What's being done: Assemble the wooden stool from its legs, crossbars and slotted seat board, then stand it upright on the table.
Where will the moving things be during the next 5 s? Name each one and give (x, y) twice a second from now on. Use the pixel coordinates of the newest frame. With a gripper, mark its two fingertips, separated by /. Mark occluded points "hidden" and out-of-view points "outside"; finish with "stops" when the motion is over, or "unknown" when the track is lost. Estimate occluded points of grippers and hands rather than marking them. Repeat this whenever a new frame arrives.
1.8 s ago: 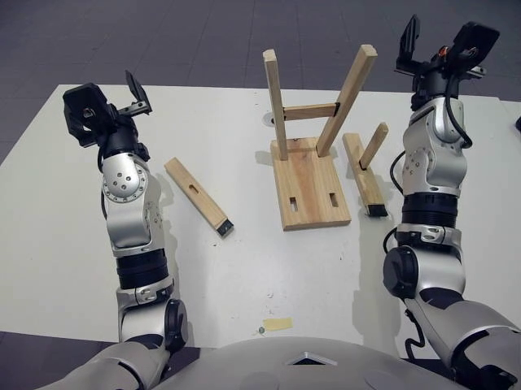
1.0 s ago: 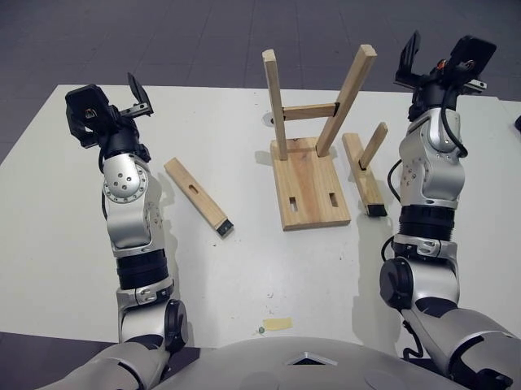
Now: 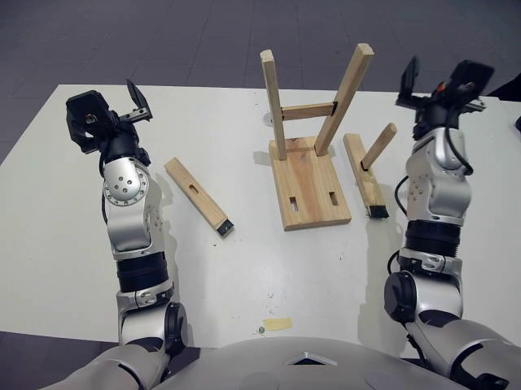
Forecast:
wooden leg with crossbar: (369, 169) (366, 169) (366, 164) (400, 140) (435, 115) (386, 87) (337, 59) (323, 61) (315, 72) (288, 85) (264, 97)
left gripper: (69, 109)/(128, 80) (54, 110)/(114, 73) (105, 101)/(167, 71) (104, 100)/(164, 70) (103, 98)/(162, 70) (167, 54)/(217, 38) (231, 9)/(273, 6) (254, 0)/(285, 0) (257, 8)/(283, 8) (241, 29)/(264, 27) (220, 53)/(240, 49)
right gripper: (416, 56)/(480, 67) (368, 156)/(420, 149) (353, 184)/(394, 179) (381, 163)/(414, 160) (410, 142)/(434, 141) (362, 128)/(389, 116) (314, 114)/(344, 91) (304, 114)/(334, 89) (300, 124)/(330, 95) (317, 159)/(347, 123) (353, 190)/(382, 157)

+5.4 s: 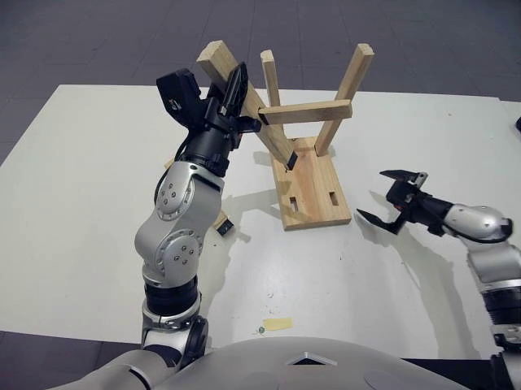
wooden seat board with two legs: (313, 151) (311, 151) (305, 141) (302, 134) (301, 131) (300, 131) (296, 132) stops
wooden leg with crossbar: (265, 107) (260, 93) (263, 100) (259, 116) (256, 126) (253, 128) (255, 126) (254, 131) (253, 136) (251, 136) (253, 140)
left gripper: (224, 67)/(243, 63) (217, 50)/(238, 46) (224, 58)/(244, 54) (223, 78)/(241, 73) (221, 90)/(239, 86) (219, 93)/(236, 88) (221, 92)/(239, 87) (221, 98)/(238, 94) (219, 106)/(237, 101) (217, 107)/(235, 103) (220, 112)/(238, 108)
right gripper: (357, 210)/(380, 172) (336, 236)/(349, 195) (313, 214)/(333, 180) (299, 204)/(323, 175) (307, 189)/(337, 160) (332, 189)/(365, 164) (320, 187)/(351, 162) stops

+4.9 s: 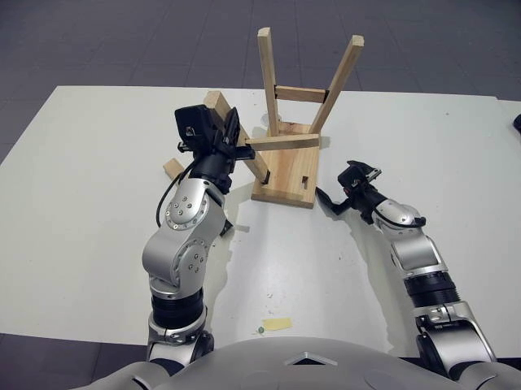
wooden leg with crossbar: (251, 139) (263, 144) (263, 141) stops
slotted wooden leg: (199, 197) (199, 197) (199, 197) (199, 197) (199, 197) (199, 197) (196, 196) (194, 194) (151, 137) (139, 46) (224, 43)
left gripper: (217, 111)/(234, 107) (234, 114)/(254, 113) (234, 111)/(254, 109) (226, 96)/(251, 93) (190, 38)/(239, 28) (152, 140)/(203, 124) (156, 170)/(197, 159) (172, 182)/(199, 179) (137, 137)/(162, 134) (118, 49)/(154, 47) (202, 40)/(241, 52)
right gripper: (316, 187)/(348, 162) (317, 184)/(348, 158) (319, 174)/(351, 147) (321, 165)/(355, 137) (325, 159)/(360, 132) (356, 129)/(405, 106) (364, 97)/(422, 74) (365, 64)/(433, 40) (363, 33)/(425, 21) (309, 9)/(354, 14) (244, 0)/(284, 0)

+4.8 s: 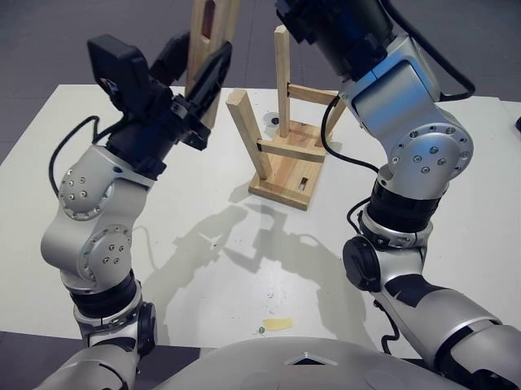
wooden seat board with two legs: (300, 134) (300, 134) (300, 134) (300, 132) (300, 132) (300, 132) (300, 132) (313, 130) (323, 128) stops
wooden leg with crossbar: (260, 139) (260, 139) (260, 139) (258, 135) (257, 135) (255, 135) (255, 134) (285, 140) (308, 141) (310, 139) (310, 137)
slotted wooden leg: (211, 37) (243, 52) (247, 53) (319, 11) (425, 67) (373, 146) (363, 151) (378, 137) (392, 132) (390, 133) (384, 130)
left gripper: (189, 32)/(230, 43) (222, 51)/(258, 66) (228, 52)/(260, 69) (199, 37)/(250, 71) (0, 16)/(24, 6) (0, 40)/(23, 11) (0, 39)/(33, 6) (2, 39)/(45, 5) (29, 34)/(79, 2) (82, 33)/(133, 8) (142, 35)/(195, 20)
right gripper: (236, 0)/(281, 0) (255, 0)/(288, 0) (271, 0)/(302, 0) (356, 0)/(387, 0) outside (407, 111)/(419, 114) (397, 117)/(410, 120) (404, 96)/(420, 100) (413, 90)/(431, 95) (407, 94)/(427, 99) (396, 92)/(417, 98)

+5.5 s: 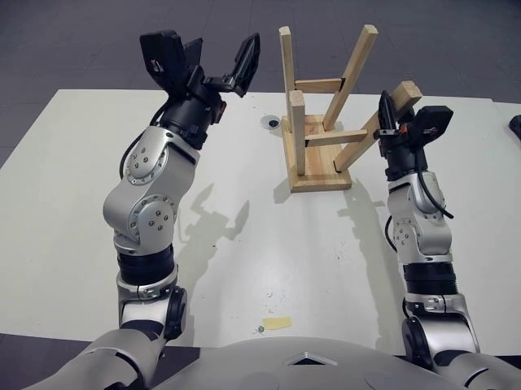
wooden seat board with two legs: (317, 124) (317, 123) (316, 119) (318, 118) (320, 117) (322, 116) (323, 116) (322, 116) (313, 115) (314, 106) (328, 93)
wooden leg with crossbar: (309, 135) (311, 136) (306, 131) (305, 128) (304, 125) (303, 123) (304, 124) (303, 123) (278, 117) (285, 107) (336, 100)
slotted wooden leg: (378, 128) (379, 130) (375, 125) (375, 125) (374, 125) (374, 125) (374, 126) (373, 125) (340, 128) (341, 116) (392, 89)
left gripper: (201, 38)/(257, 33) (202, 4)/(257, 0) (173, 0)/(230, 0) (191, 0)/(249, 0) (209, 0)/(269, 0) (228, 0)/(289, 0) (270, 23)/(331, 33) (171, 0)/(232, 0) (71, 0)/(134, 0) (68, 6)/(130, 0) (66, 15)/(125, 0)
right gripper: (384, 91)/(406, 97) (365, 117)/(391, 119) (361, 135)/(399, 130) (391, 90)/(437, 87) (421, 45)/(475, 43) (452, 0)/(513, 0) (439, 0)/(500, 0) (419, 33)/(477, 34) (364, 119)/(406, 108) (340, 121)/(373, 106) (392, 63)/(427, 64)

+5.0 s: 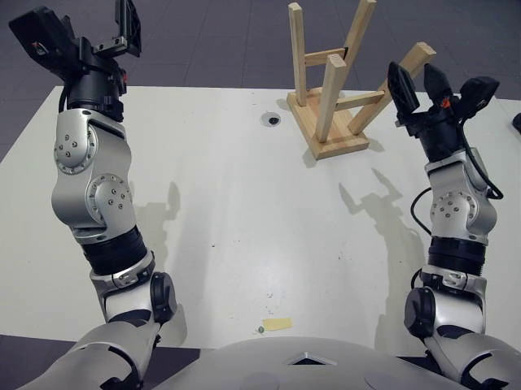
wooden seat board with two legs: (328, 93) (328, 93) (327, 93) (323, 97) (307, 121) (266, 140) (251, 151) (252, 159) (257, 158) stops
wooden leg with crossbar: (336, 100) (337, 100) (335, 100) (332, 106) (331, 140) (317, 163) (326, 171) (336, 162) (342, 154) stops
slotted wooden leg: (392, 89) (393, 89) (391, 89) (389, 94) (387, 113) (355, 121) (341, 119) (331, 113) (328, 106) stops
left gripper: (66, 15)/(125, 0) (79, 18)/(137, 0) (83, 18)/(140, 0) (76, 16)/(134, 0) (47, 7)/(111, 0) (47, 21)/(110, 9) (88, 44)/(146, 28) (86, 34)/(140, 20) (58, 11)/(108, 0) (48, 12)/(98, 0) (72, 23)/(121, 0)
right gripper: (392, 63)/(427, 64) (311, 81)/(349, 72) (312, 92)/(341, 90) (319, 101)/(337, 98) (318, 139)/(338, 133) (305, 171)/(326, 160) (319, 186)/(337, 170) (346, 162)/(365, 133) (374, 85)/(418, 33) (352, 13)/(410, 7) (326, 63)/(374, 35)

